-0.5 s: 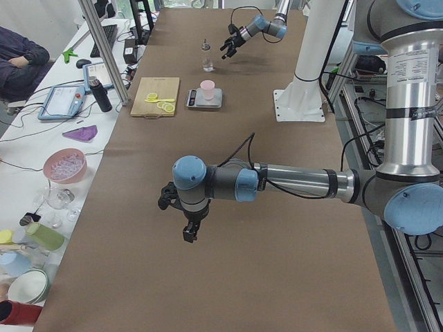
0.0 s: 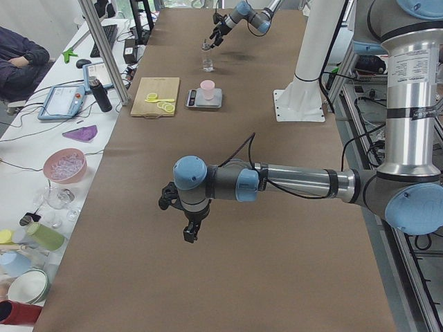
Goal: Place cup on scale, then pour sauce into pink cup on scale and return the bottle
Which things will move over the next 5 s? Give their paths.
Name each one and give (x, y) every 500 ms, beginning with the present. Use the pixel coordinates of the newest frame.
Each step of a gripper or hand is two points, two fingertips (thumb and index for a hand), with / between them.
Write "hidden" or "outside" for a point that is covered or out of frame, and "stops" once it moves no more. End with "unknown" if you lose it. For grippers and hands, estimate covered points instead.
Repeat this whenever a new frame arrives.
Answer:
green-handled reacher tool: (87, 35) (87, 35) (87, 35) (87, 35) (87, 35) (87, 35) (87, 34) (87, 34) (87, 34) (77, 28) (67, 22)
hand on the right: outside outside outside outside outside outside outside outside (66, 53)/(69, 57) (62, 52)/(65, 56) (57, 51)/(60, 55)
robot's left gripper: (194, 238)/(205, 215) (195, 238)/(205, 215) (195, 239)/(206, 216) (195, 239)/(206, 216) (196, 241)/(206, 217) (197, 243)/(207, 219) (199, 244)/(208, 220) stops
robot's right gripper: (213, 51)/(212, 43) (205, 38)/(204, 29) (202, 22)/(201, 14) (210, 11)/(211, 4) (225, 10)/(226, 4) stops

